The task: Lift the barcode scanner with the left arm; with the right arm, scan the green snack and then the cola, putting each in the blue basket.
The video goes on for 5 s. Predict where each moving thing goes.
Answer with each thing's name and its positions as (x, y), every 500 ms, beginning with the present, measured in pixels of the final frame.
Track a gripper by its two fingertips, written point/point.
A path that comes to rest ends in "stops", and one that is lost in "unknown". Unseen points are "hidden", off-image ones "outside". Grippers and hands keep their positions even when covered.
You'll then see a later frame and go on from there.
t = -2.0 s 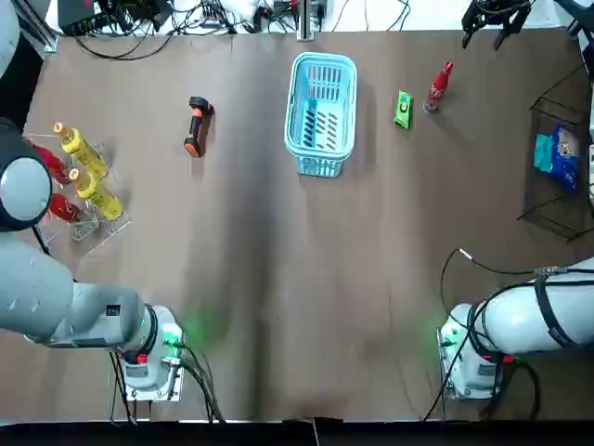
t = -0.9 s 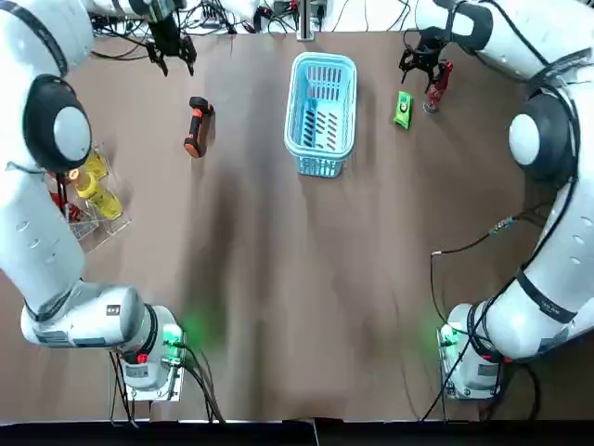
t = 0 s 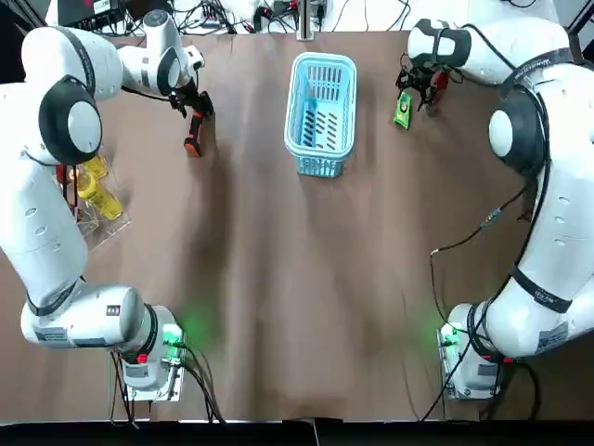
black and orange barcode scanner: (198, 125) (198, 125) (198, 126) (193, 107) (188, 88) (188, 71) (213, 63) (246, 61) (270, 61) (290, 63) (297, 65)
green snack packet: (403, 110) (403, 110) (404, 111) (402, 110) (400, 109) (397, 97) (397, 75) (386, 60) (353, 66) (331, 70) (330, 71)
left gripper: (186, 117)/(208, 113) (190, 124)/(206, 122) (193, 125)/(202, 124) (188, 105)/(198, 105) (183, 85)/(195, 86) (181, 68)/(195, 70) (204, 60)/(219, 62) (236, 58)/(250, 61) (260, 58)/(275, 61) (280, 60)/(295, 62) (287, 61)/(302, 64)
right gripper: (397, 100)/(418, 111) (397, 109)/(415, 118) (400, 110)/(412, 116) (398, 109)/(409, 116) (396, 108)/(407, 115) (392, 94)/(403, 102) (391, 71)/(403, 79) (381, 54)/(394, 62) (347, 59)/(361, 67) (325, 62)/(338, 71) (324, 62)/(338, 72)

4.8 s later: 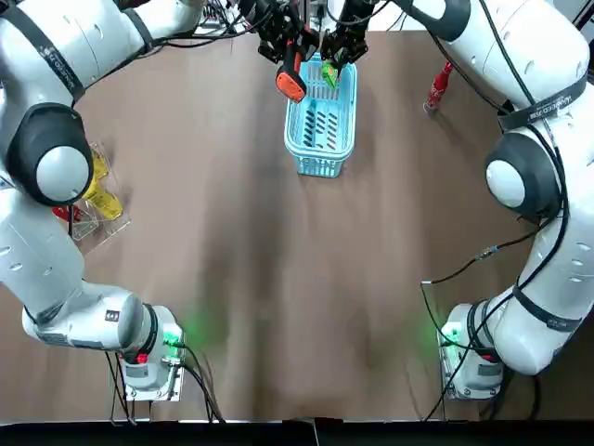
black and orange barcode scanner: (296, 65) (297, 64) (268, 50) (239, 56) (210, 61) (210, 64) (212, 67) (213, 71) stops
green snack packet: (330, 71) (330, 70) (334, 67) (333, 91) (332, 115) (330, 120) stops
red cola bottle: (438, 88) (438, 88) (438, 88) (438, 88) (438, 88) (438, 88) (438, 88) (438, 88) (438, 88) (438, 88) (426, 85)
left gripper: (286, 61)/(301, 64) (287, 60)/(302, 63) (257, 46)/(272, 49) (230, 52)/(245, 54) (202, 58)/(218, 59) (203, 61)/(219, 63) (204, 64)/(220, 66) (206, 67)/(222, 69) stops
right gripper: (324, 62)/(338, 72) (324, 62)/(338, 71) (329, 59)/(342, 68) (336, 58)/(349, 66) (343, 58)/(356, 64) (411, 40)/(430, 43) (436, 47)/(458, 51) (438, 63)/(459, 67) (439, 70)/(455, 74) (441, 71)/(453, 74) (429, 65)/(441, 68)

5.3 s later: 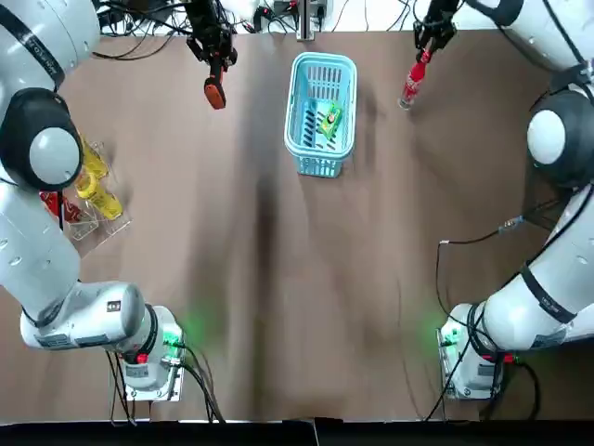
black and orange barcode scanner: (218, 74) (234, 69) (246, 74) (253, 77) (261, 71) (273, 71) (276, 68) (287, 73) (290, 73) (274, 70) (243, 72)
red cola bottle: (414, 81) (387, 60) (358, 60) (356, 52) (340, 49) (333, 51) (331, 55) (329, 56) (329, 56) (332, 72) (333, 99)
left gripper: (211, 70)/(226, 71) (225, 64)/(239, 64) (237, 68)/(251, 69) (243, 68)/(257, 71) (251, 63)/(265, 66) (263, 64)/(277, 67) (266, 62)/(280, 66) (277, 66)/(291, 70) (281, 67)/(295, 71) (265, 63)/(279, 67) (235, 66)/(248, 68)
right gripper: (418, 59)/(430, 61) (393, 33)/(406, 36) (365, 33)/(377, 36) (364, 24)/(375, 27) (348, 23)/(357, 27) (339, 25)/(349, 29) (338, 29)/(347, 33) (336, 31)/(345, 34) (336, 31)/(345, 34) (338, 47)/(346, 51) (336, 78)/(344, 81)

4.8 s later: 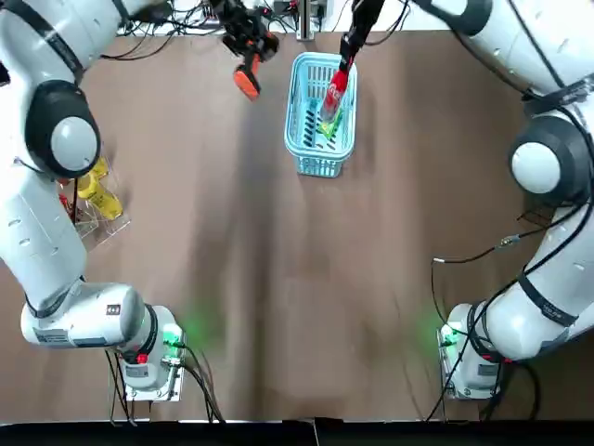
black and orange barcode scanner: (254, 66) (225, 81) (200, 97) (202, 121) (203, 129) stops
red cola bottle: (335, 92) (329, 109) (324, 125) (323, 127) stops
left gripper: (246, 59)/(260, 61) (218, 77)/(231, 79) (193, 96)/(206, 97) (196, 119)/(208, 120) (196, 127)/(210, 128) (185, 102)/(207, 102) (170, 74)/(196, 76) (151, 49)/(180, 50) (129, 37)/(161, 35) (119, 35)/(151, 35) (119, 35)/(151, 36)
right gripper: (340, 69)/(348, 72) (329, 91)/(339, 93) (320, 111)/(330, 112) (318, 114)/(329, 114) (312, 118)/(329, 117) (311, 109)/(333, 105) (350, 73)/(375, 66) (403, 31)/(432, 23) (437, 23)/(469, 14) (467, 24)/(501, 17) (470, 38)/(502, 33)

